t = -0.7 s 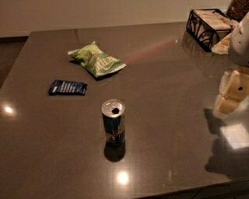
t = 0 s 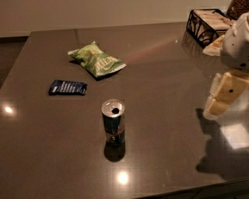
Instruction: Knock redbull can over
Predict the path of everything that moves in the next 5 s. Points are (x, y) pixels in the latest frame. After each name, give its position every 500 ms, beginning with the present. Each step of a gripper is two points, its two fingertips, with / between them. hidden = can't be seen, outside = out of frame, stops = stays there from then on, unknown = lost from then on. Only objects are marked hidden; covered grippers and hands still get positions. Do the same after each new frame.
Red Bull can: (114, 122) (114, 122) (114, 122) (114, 122) (114, 122) (115, 121) (120, 117) (125, 114) (133, 109) (139, 105) (138, 105)
robot gripper: (209, 117)/(204, 52) (182, 128)/(176, 61) (155, 139)/(148, 70) (133, 145)/(125, 81) (120, 141)/(114, 94) (113, 135)/(108, 101) (117, 128)/(113, 98) (122, 122)/(119, 96) (129, 118)/(126, 97) (133, 115)/(130, 97) (132, 115)/(130, 98)

